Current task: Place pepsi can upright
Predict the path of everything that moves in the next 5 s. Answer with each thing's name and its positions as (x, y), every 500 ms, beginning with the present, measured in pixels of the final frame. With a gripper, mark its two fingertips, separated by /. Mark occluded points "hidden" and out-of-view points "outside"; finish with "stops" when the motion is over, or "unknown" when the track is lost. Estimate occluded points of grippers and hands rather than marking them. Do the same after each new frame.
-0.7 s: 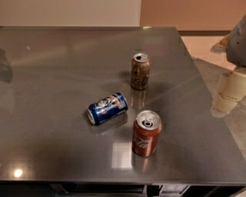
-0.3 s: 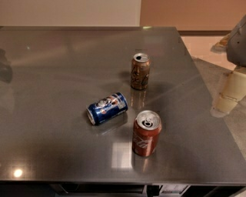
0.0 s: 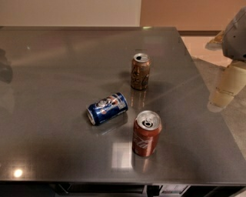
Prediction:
blue Pepsi can: (108, 109) (108, 109) (108, 109) (108, 109) (108, 109) (108, 109) (108, 109) (108, 109) (108, 109) (108, 107) (108, 98)
robot gripper: (214, 110)/(207, 47) (191, 95)/(181, 38) (168, 92)/(152, 36) (143, 94)/(122, 38) (129, 105)/(105, 53) (120, 121)/(97, 74) (111, 137)/(88, 95) (111, 136)/(88, 98) (111, 135)/(88, 100) (106, 124)/(96, 105) (104, 113)/(96, 95)

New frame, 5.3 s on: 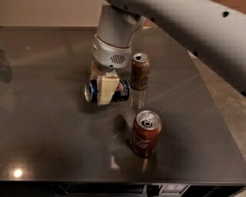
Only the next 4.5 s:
blue Pepsi can: (108, 91) (104, 90) (100, 92) (100, 96) (99, 99) (99, 100) (100, 103) stops
robot gripper: (103, 105)/(96, 88) (96, 101)/(93, 83) (90, 100)/(89, 82) (90, 102)/(90, 84) (90, 104)/(91, 86) (91, 105)/(93, 87) (93, 107)/(94, 89) (94, 108)/(95, 91) (92, 106)/(95, 89) (103, 125)/(101, 77)

